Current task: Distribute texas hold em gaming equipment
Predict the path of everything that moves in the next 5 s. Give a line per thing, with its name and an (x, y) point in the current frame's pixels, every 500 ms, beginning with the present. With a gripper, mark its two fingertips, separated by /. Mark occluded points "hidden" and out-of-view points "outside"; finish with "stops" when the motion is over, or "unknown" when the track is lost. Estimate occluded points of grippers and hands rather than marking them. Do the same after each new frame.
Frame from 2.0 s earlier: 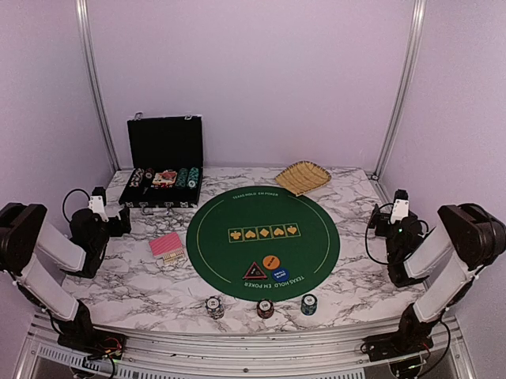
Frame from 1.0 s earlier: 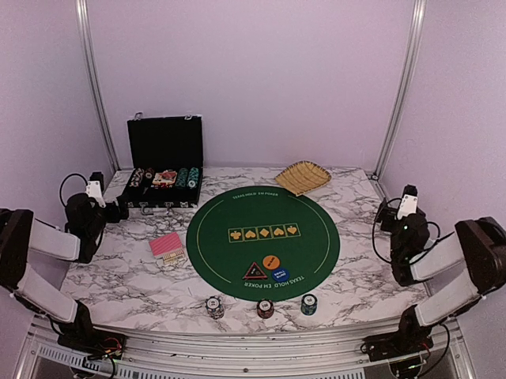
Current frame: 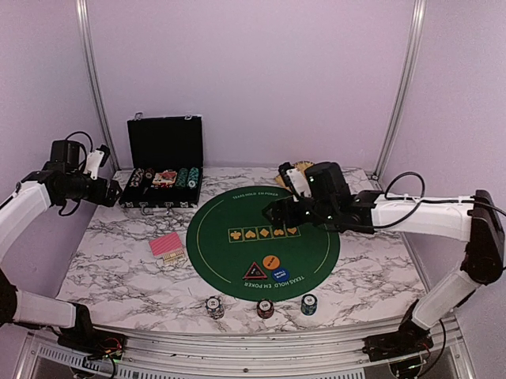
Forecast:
black and red triangular all-in marker: (255, 272) (255, 272) (255, 272) (255, 272) (247, 267) (229, 257) (212, 247) (207, 244) stops
robot's left gripper: (96, 185)/(121, 192) (97, 196)/(122, 205) (96, 191)/(121, 200) (96, 191)/(121, 200) (98, 190)/(122, 198) (97, 188)/(122, 197) (97, 188)/(121, 196) (98, 191)/(121, 200) (100, 191)/(123, 201) (101, 189)/(123, 199) (100, 187)/(123, 197)
robot's right gripper: (263, 213)/(286, 206) (250, 263)/(265, 250) (252, 270)/(263, 260) (257, 281)/(267, 271) (252, 278)/(259, 271) (237, 268)/(242, 263) (212, 253)/(217, 249) (220, 249)/(242, 236) (264, 273)/(289, 261) (264, 266)/(287, 258) (264, 266)/(285, 259)

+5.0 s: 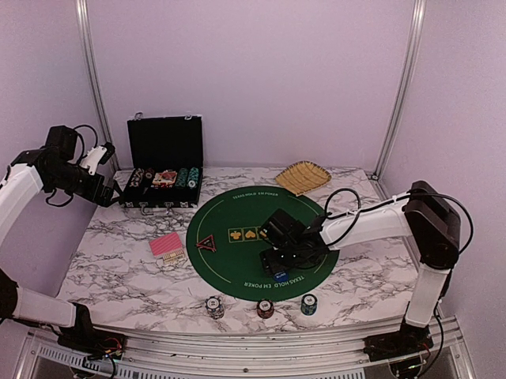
robot's right gripper: (264, 267)/(285, 260) (265, 268)/(282, 262) (265, 262)/(279, 258) (267, 236)/(278, 234) (264, 214)/(275, 213) (261, 213)/(279, 208) (262, 256)/(280, 246) (262, 274)/(281, 261) (267, 274)/(284, 262) (272, 273)/(285, 265) (291, 276)/(302, 269)

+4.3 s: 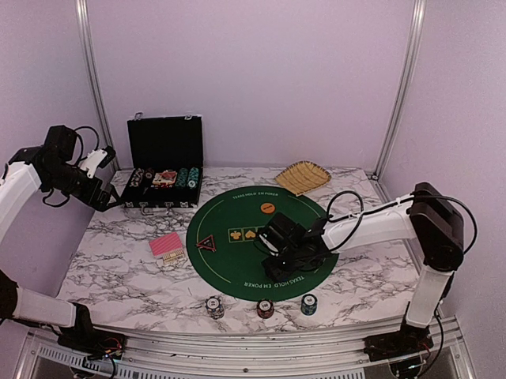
robot's right gripper: (268, 273)/(282, 264) (285, 274)/(297, 267) (282, 269)/(298, 260) (224, 266)/(252, 245) (202, 307)/(225, 281) (200, 313)/(222, 288) (201, 313)/(219, 291) (204, 309)/(219, 290) (204, 309)/(219, 290) (207, 308)/(217, 294) (208, 307)/(217, 295)

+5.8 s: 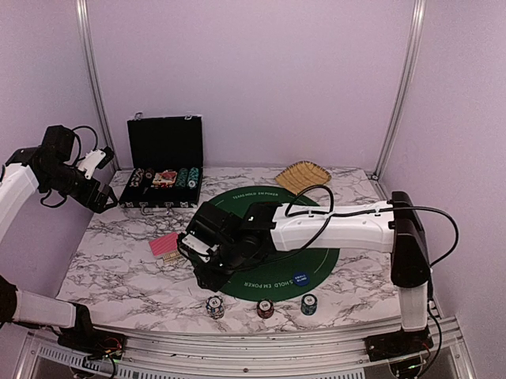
robot's right gripper: (202, 284)/(212, 274) (208, 254)/(219, 248) (203, 264)/(213, 258) (202, 261)/(212, 255) (201, 261)/(213, 254) (204, 261)/(218, 253) (201, 263)/(224, 247) (198, 302)/(220, 278) (202, 310)/(220, 289) (203, 316)/(217, 298) (206, 313)/(215, 300)

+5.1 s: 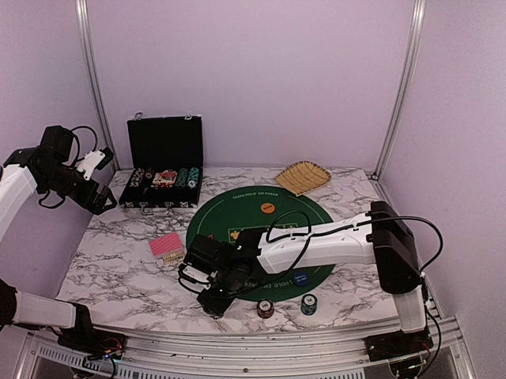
robot's right gripper: (206, 312)/(215, 301) (207, 311)/(215, 301) (209, 301)/(218, 290) (246, 230)/(257, 225) (280, 210)/(290, 208) (278, 208)/(288, 206) (279, 209)/(288, 207) (277, 209)/(291, 207) (267, 201)/(288, 195) (223, 269)/(249, 248) (195, 312)/(217, 286)

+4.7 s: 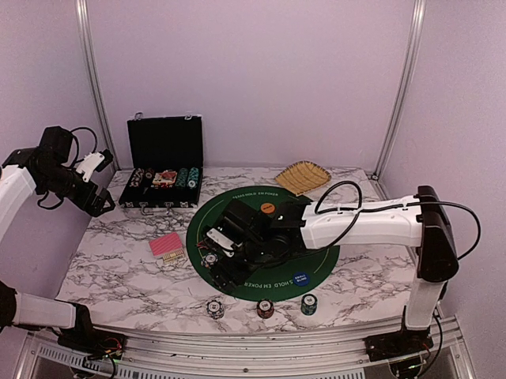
robot's right gripper: (214, 285)/(239, 262) (196, 317)/(217, 290) (199, 316)/(219, 290) (202, 317)/(220, 293) (206, 316)/(221, 296) (207, 312)/(221, 295) (209, 312)/(222, 295) (210, 310)/(219, 299) (212, 311)/(220, 301) (206, 306)/(215, 296) (246, 276)/(256, 268)

